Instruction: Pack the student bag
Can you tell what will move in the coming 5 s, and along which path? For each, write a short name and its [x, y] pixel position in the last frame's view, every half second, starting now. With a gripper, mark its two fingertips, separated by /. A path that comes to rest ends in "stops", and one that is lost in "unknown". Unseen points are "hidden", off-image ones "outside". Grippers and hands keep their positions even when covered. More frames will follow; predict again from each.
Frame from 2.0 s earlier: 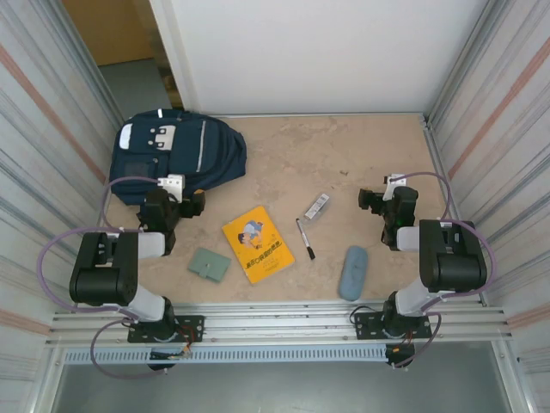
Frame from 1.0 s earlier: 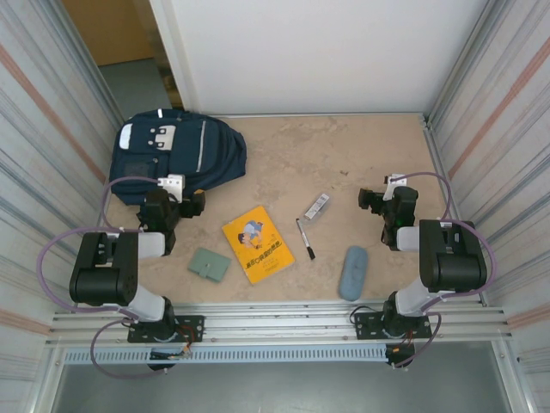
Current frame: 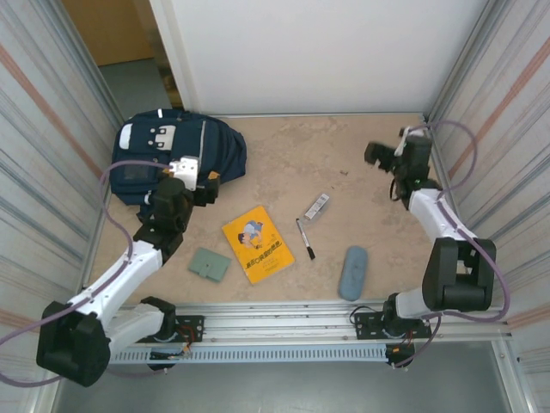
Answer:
navy backpack: [176, 155] [176, 155] [176, 155] [181, 157] [208, 166] [216, 171] [215, 173] [212, 173] [225, 167] [256, 167] [268, 165]
yellow book: [258, 244] [258, 244] [258, 244] [258, 244] [258, 244] [258, 244] [258, 244] [254, 246] [250, 248] [237, 252] [228, 255]
green wallet: [209, 265] [209, 265] [209, 265] [209, 265] [209, 265] [209, 265] [209, 265] [208, 265] [207, 265] [196, 277] [189, 286]
left gripper: [217, 176]/[216, 193] [237, 171]/[234, 186] [248, 161]/[246, 175] [250, 158]/[247, 170] [270, 179]/[264, 188] [268, 197]/[261, 207] [240, 210]/[238, 224] [221, 212]/[223, 226] [227, 200]/[229, 211] [243, 174]/[243, 184] [250, 175]/[250, 188]
right gripper: [365, 159]/[370, 144] [330, 191]/[334, 176] [314, 235]/[312, 217] [311, 247]/[307, 229] [322, 213]/[324, 196] [306, 183]/[310, 168] [278, 171]/[282, 158] [271, 176]/[273, 164] [277, 172]/[278, 161] [266, 196]/[265, 184] [256, 216]/[254, 203]

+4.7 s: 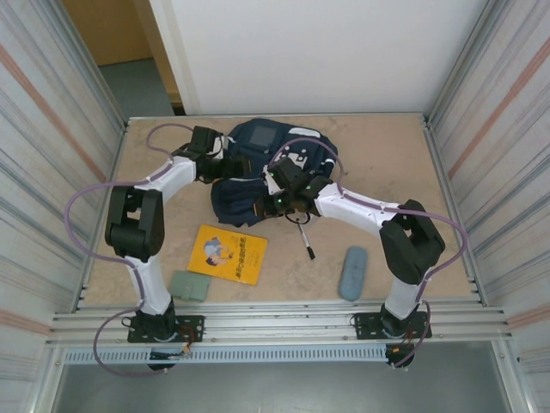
navy backpack: [271, 169] [266, 162] [263, 159] [261, 159] [259, 159] [259, 162] [260, 165] [258, 168] [255, 171] [258, 173] [260, 172]
left gripper: [249, 161]/[249, 172] [250, 184]/[250, 198] [260, 187]/[259, 202] [277, 178]/[273, 192] [293, 170]/[287, 181] [283, 171]/[277, 179] [278, 172]/[273, 180] [274, 172]/[269, 180] [269, 173]/[264, 181] stops
right gripper: [256, 215]/[254, 203] [256, 216]/[254, 202] [272, 214]/[271, 199] [298, 209]/[299, 195] [324, 205]/[327, 190] [311, 195]/[313, 181] [298, 195]/[298, 183] [295, 202]/[293, 191] [281, 221]/[277, 211] [260, 240]/[256, 231] [272, 229]/[269, 220]

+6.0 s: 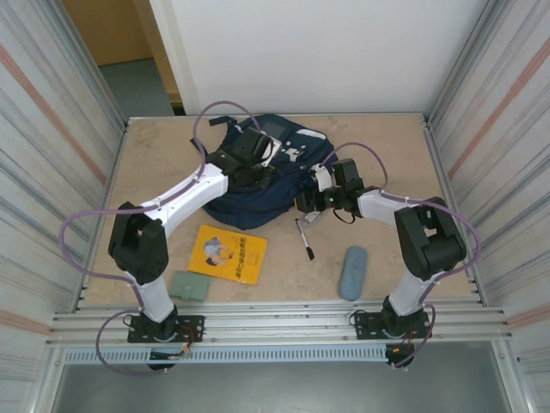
right gripper: [297, 208]/[295, 199] [298, 208]/[296, 199] [294, 210]/[292, 201] [281, 220]/[278, 210] [261, 226]/[259, 216] [267, 212]/[266, 202] [272, 198]/[274, 188] [278, 184]/[281, 175] stops

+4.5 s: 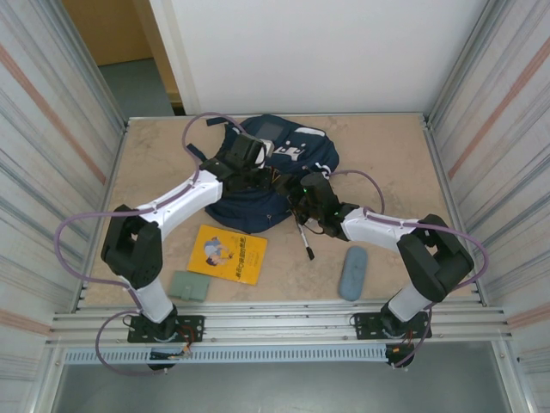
navy backpack: [267, 172] [266, 172] [264, 172] [263, 173] [262, 174] [263, 174] [258, 176] [255, 179] [258, 186] [267, 186] [267, 186]
left gripper: [273, 172]/[271, 180] [270, 169]/[268, 182] [266, 165]/[264, 182] [273, 224]/[269, 240] [277, 224]/[273, 236] [272, 219]/[269, 228] [241, 213]/[239, 225] [219, 213]/[219, 227] [230, 223]/[230, 236] [252, 222]/[252, 235] [247, 219]/[247, 232]
right gripper: [274, 184]/[278, 176] [274, 186]/[279, 177] [276, 195]/[283, 186] [278, 195]/[284, 187] [274, 198]/[280, 190] [275, 199]/[281, 191] [290, 189]/[296, 179] [303, 180]/[308, 170] [303, 178]/[308, 168] [276, 236]/[271, 225] [274, 226]/[271, 218]

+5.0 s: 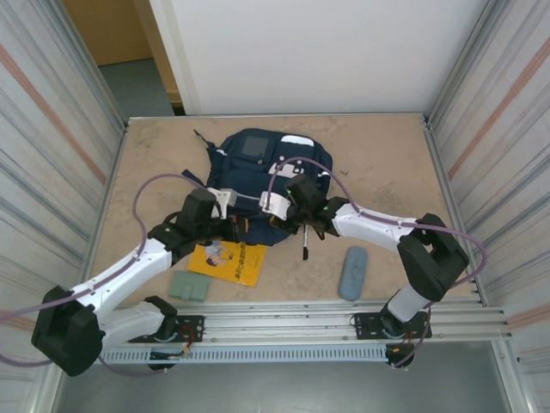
navy backpack: [267, 186] [277, 183] [279, 185] [279, 186] [280, 187] [279, 189] [277, 184] [278, 179] [279, 178] [283, 179] [283, 182]
left gripper: [247, 219]/[247, 232] [219, 207]/[222, 219] [249, 222]/[248, 234] [249, 223]/[248, 234] [251, 223]/[249, 234] [236, 214]/[236, 226] [225, 207]/[227, 220] [236, 211]/[237, 225] [235, 211]/[236, 225] [244, 216]/[243, 230] [257, 220]/[253, 232]
right gripper: [274, 226]/[271, 218] [294, 225]/[290, 217] [296, 226]/[293, 217] [294, 226]/[292, 217] [281, 231]/[279, 222] [268, 237]/[266, 229] [275, 232]/[273, 224] [269, 234]/[266, 225] [260, 230]/[257, 221] [272, 225]/[268, 216] [279, 228]/[275, 220]

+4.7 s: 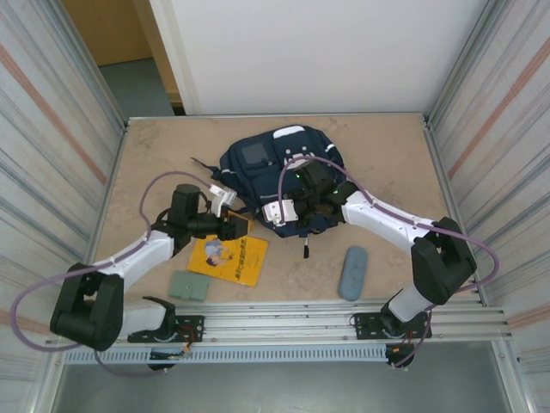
navy backpack: [284, 180] [283, 183] [283, 185] [278, 186] [276, 185] [277, 190] [277, 190] [272, 188] [258, 184] [250, 182] [243, 171]
white marker with black cap: [306, 237] [306, 237] [306, 237] [306, 237] [306, 237] [306, 237] [306, 237] [303, 236] [293, 235] stops
left gripper: [251, 220]/[247, 233] [260, 219]/[256, 231] [260, 219]/[256, 231] [236, 210]/[235, 222] [226, 201]/[226, 213] [207, 179]/[211, 194] [247, 206]/[248, 219] [245, 203]/[246, 215] [235, 189]/[236, 202] [256, 194]/[254, 208] [253, 206]/[249, 220]
right gripper: [279, 225]/[275, 216] [279, 231]/[275, 222] [279, 231]/[275, 223] [277, 235]/[273, 226] [275, 235]/[271, 226] [256, 235]/[253, 225] [314, 172]/[315, 157] [308, 188]/[308, 176] [290, 185]/[292, 175] [286, 186]/[288, 175] [280, 162]/[284, 151]

